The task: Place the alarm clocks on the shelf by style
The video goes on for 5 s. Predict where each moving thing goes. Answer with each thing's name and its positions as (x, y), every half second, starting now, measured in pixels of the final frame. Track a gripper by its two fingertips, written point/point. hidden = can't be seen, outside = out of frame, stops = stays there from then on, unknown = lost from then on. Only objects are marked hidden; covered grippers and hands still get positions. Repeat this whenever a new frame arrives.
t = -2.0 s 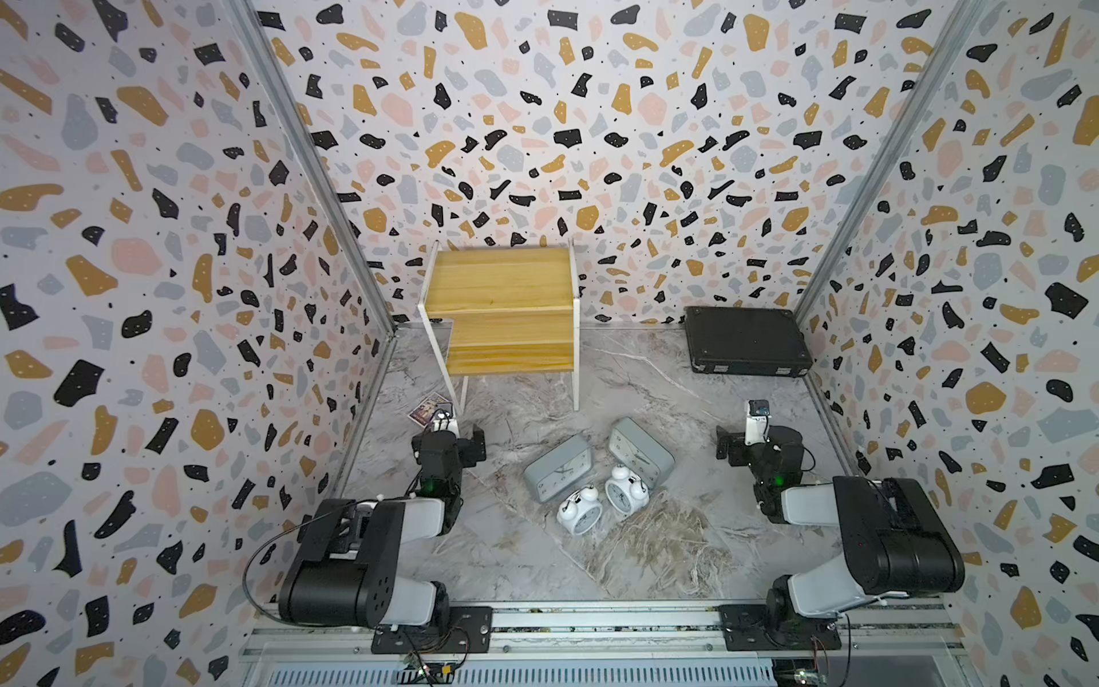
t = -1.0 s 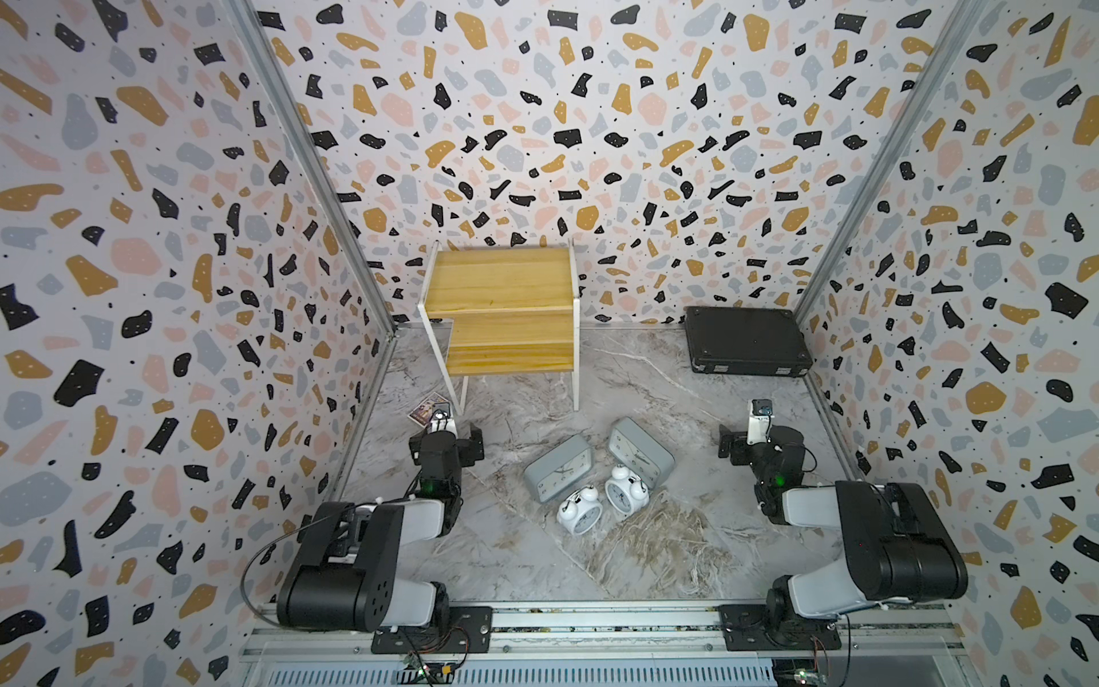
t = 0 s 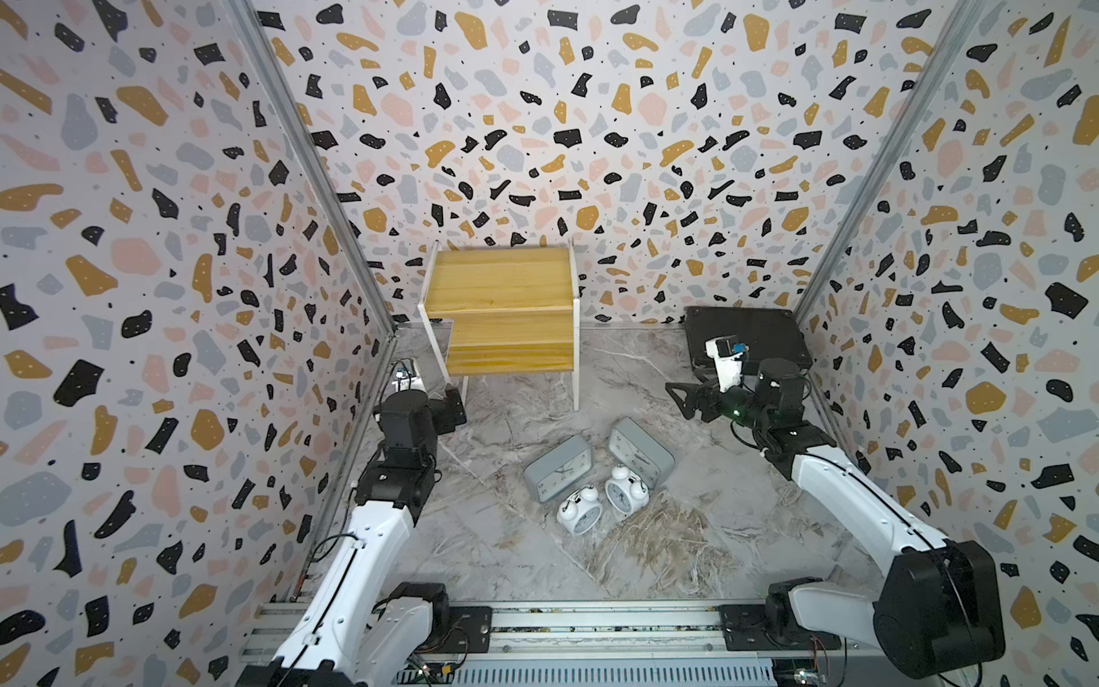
wooden shelf with white frame: (503, 326) (503, 326) (503, 326) (503, 326) (503, 326) (528, 331) (554, 335) (582, 338) (601, 340) stops
left gripper: (455, 388)/(390, 397) (441, 366)/(392, 373) (442, 357)/(405, 362) (444, 349)/(418, 351) (445, 340)/(431, 340) (469, 349)/(458, 346) (495, 354)/(485, 350) (521, 358)/(512, 354) (540, 361)/(531, 356) (545, 363)/(532, 357) (541, 378)/(524, 371)
right gripper: (666, 386)/(697, 368) (613, 383)/(635, 362) (599, 366)/(617, 351) (584, 350)/(599, 339) (570, 333)/(580, 328) (595, 342)/(605, 337) (621, 349)/(631, 344) (648, 355)/(658, 350) (666, 359)/(677, 354) (672, 366)/(685, 357) (679, 377)/(699, 367)

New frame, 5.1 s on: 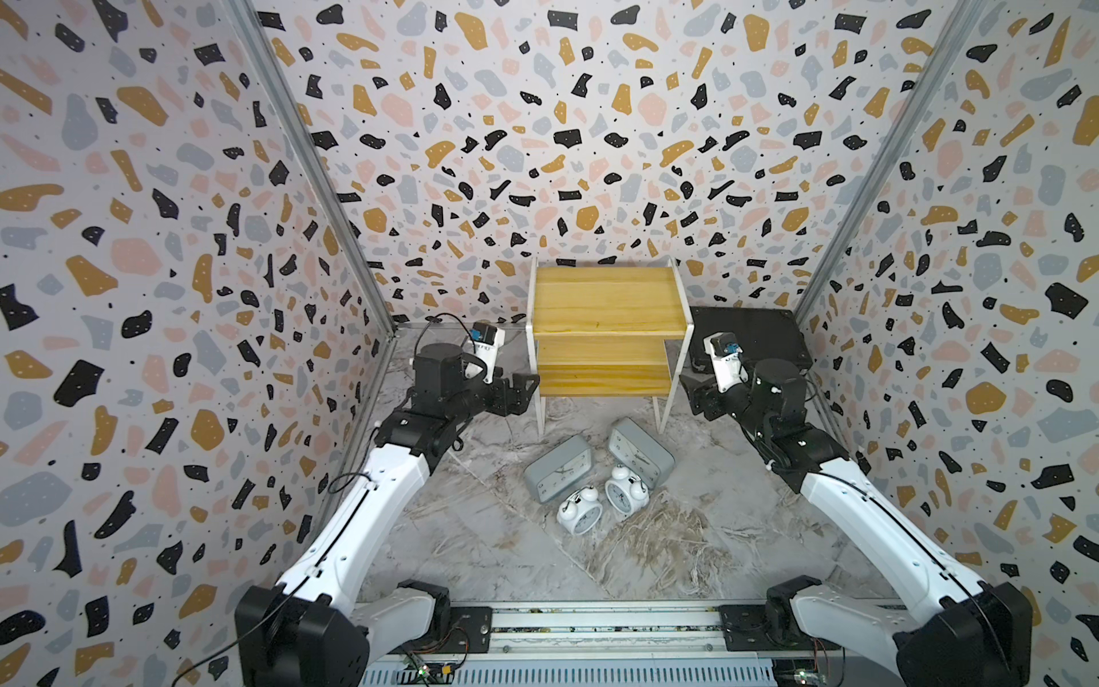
grey rectangular alarm clock: (558, 467) (558, 467) (558, 467) (558, 467) (557, 466) (559, 455) (568, 437) (592, 450) (601, 443) (611, 443) (613, 440)
left gripper: (539, 381)/(522, 374) (532, 441)/(517, 433) (551, 470)/(534, 456) (556, 478)/(538, 460) (553, 478)/(539, 462) (551, 467)/(537, 453) (553, 451)/(539, 435) (570, 457)/(558, 440) (579, 450)/(568, 433) (587, 450)/(576, 431) (588, 445)/(577, 426)
right gripper: (680, 380)/(702, 369) (685, 417)/(713, 405) (688, 426)/(718, 414) (689, 428)/(720, 416) (689, 428)/(720, 416) (681, 431)/(709, 413) (662, 440)/(684, 407) (651, 448)/(661, 405) (647, 450)/(651, 409) (646, 447)/(646, 407) (642, 438)/(649, 416)

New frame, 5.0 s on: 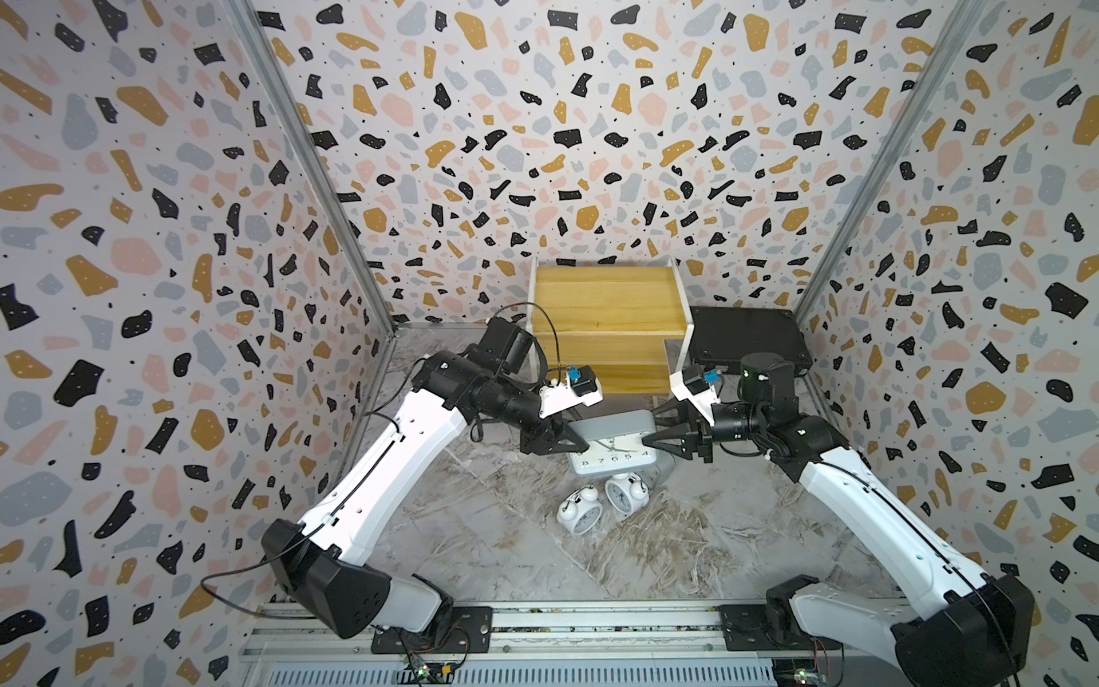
grey rectangular alarm clock: (613, 441) (615, 416) (618, 398) (613, 392) (613, 394) (608, 398) (575, 412) (516, 421) (489, 390) (486, 364) (499, 351)
left gripper: (589, 447)/(579, 429) (576, 421)/(559, 384) (572, 414)/(565, 382) (574, 417)/(566, 385) (581, 417)/(571, 388) (578, 417)/(570, 400) (552, 429)/(544, 414) (506, 436)/(495, 421) (485, 401)/(473, 390) (485, 373)/(474, 363) (499, 363)/(488, 352)
right gripper: (642, 440)/(649, 417) (645, 414)/(652, 393) (652, 397)/(659, 375) (648, 388)/(654, 368) (649, 390)/(656, 370) (650, 394)/(655, 368) (654, 399)/(663, 366) (661, 396)/(685, 373) (666, 379)/(689, 365) (667, 366)/(686, 358) (669, 362)/(685, 356)

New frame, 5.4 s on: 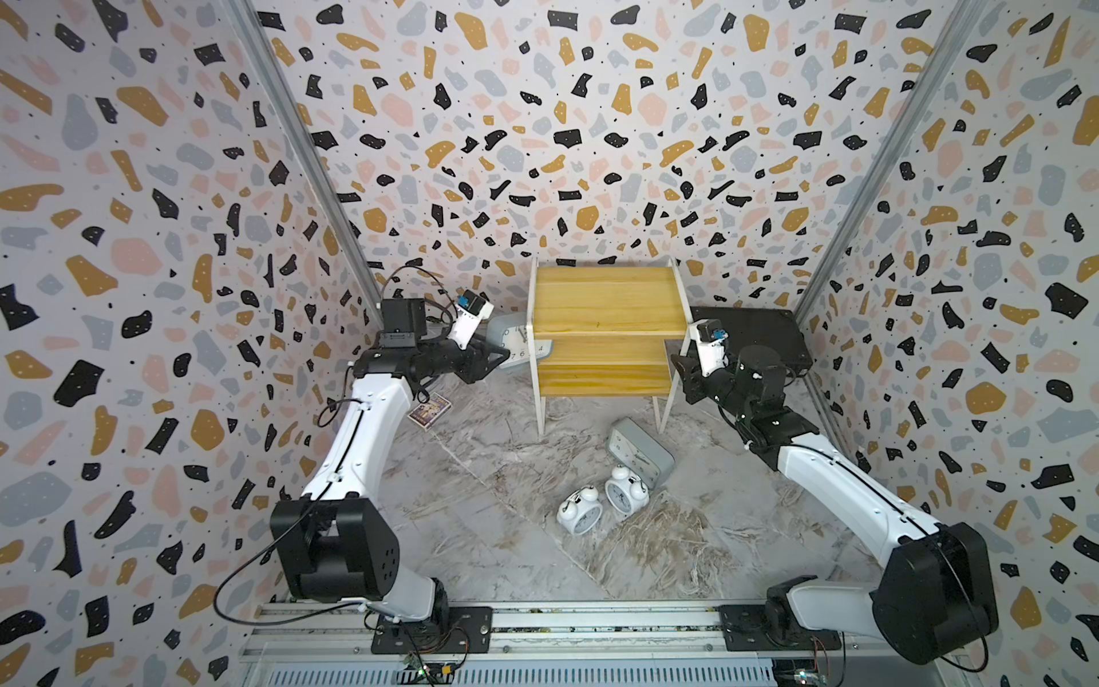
grey rectangular alarm clock: (508, 342) (532, 350) (547, 352) (555, 352) (570, 355) stops
left gripper: (510, 356)/(498, 343) (522, 362)/(512, 349) (528, 364)/(521, 350) (533, 364)/(527, 350) (549, 366)/(542, 352) (554, 366)/(547, 352) (555, 367)/(548, 352) (555, 368)/(548, 352) (555, 359)/(548, 347) (555, 368)/(546, 349) (541, 365)/(530, 344)

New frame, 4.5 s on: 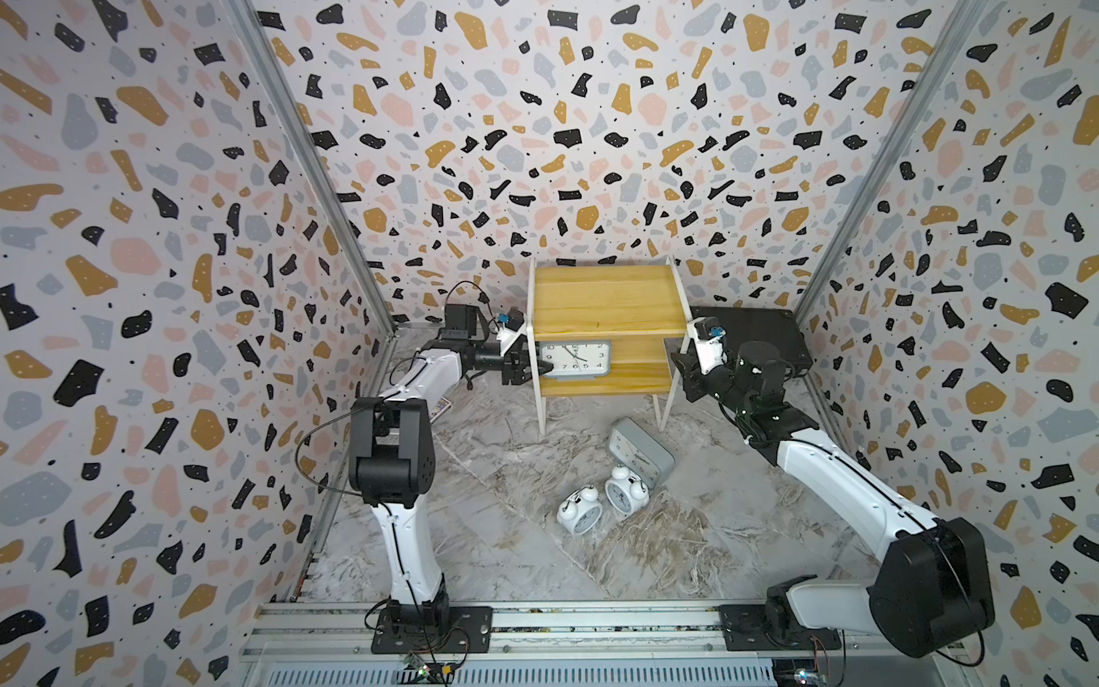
grey rectangular alarm clock: (640, 450) (640, 450) (640, 450) (640, 450) (640, 450) (640, 450) (641, 451) (644, 448) (636, 436) (617, 432) (611, 438)
left gripper: (555, 368)/(546, 349) (541, 365)/(530, 344) (525, 361)/(510, 344) (507, 361)/(483, 357) (518, 397)/(494, 387) (523, 407)/(498, 395) (524, 407)/(499, 395) (528, 411)/(504, 397) (551, 424)/(533, 397) (575, 431)/(565, 394) (587, 438)/(584, 400)
right gripper: (671, 356)/(683, 350) (671, 358)/(689, 351) (674, 372)/(698, 362) (675, 423)/(704, 407) (667, 456)/(695, 439) (658, 476)/(681, 457) (656, 475)/(674, 458) (659, 467)/(672, 453) (656, 453)/(669, 439) (645, 446)/(654, 430) (642, 450)/(651, 433)

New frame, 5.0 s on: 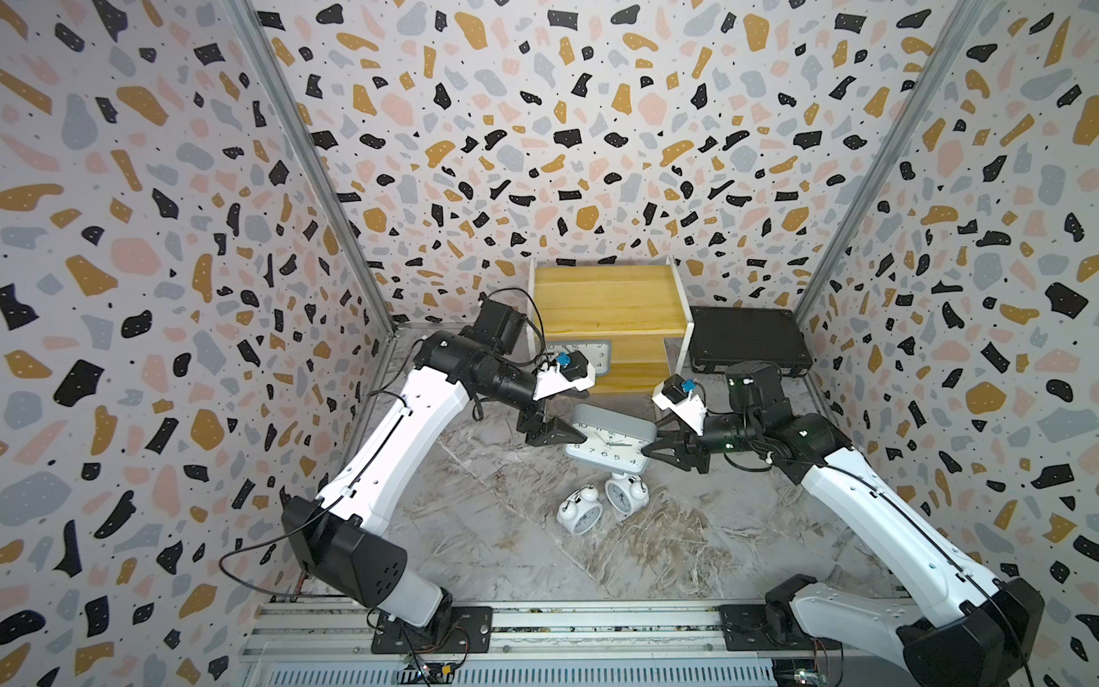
grey rectangular alarm clock: (611, 438) (608, 441) (610, 441) (612, 427) (613, 416) (615, 417) (624, 393) (657, 330) (713, 289) (739, 303) (721, 316)
left gripper: (587, 438)/(584, 400) (592, 438)/(589, 405) (592, 431)/(589, 410) (591, 420)/(585, 402) (592, 412)/(583, 395) (593, 411)/(585, 386) (575, 394)/(561, 364) (550, 376)/(528, 346) (544, 372)/(520, 344) (537, 359)/(513, 340) (537, 354)/(514, 340)
right gripper: (642, 450)/(651, 433) (640, 452)/(649, 435) (640, 450)/(649, 435) (640, 436)/(652, 411) (640, 424)/(655, 392) (642, 424)/(654, 399) (650, 403)/(661, 382) (676, 347)/(690, 328) (719, 304)/(736, 292) (742, 312)/(757, 303) (727, 325)/(740, 313)

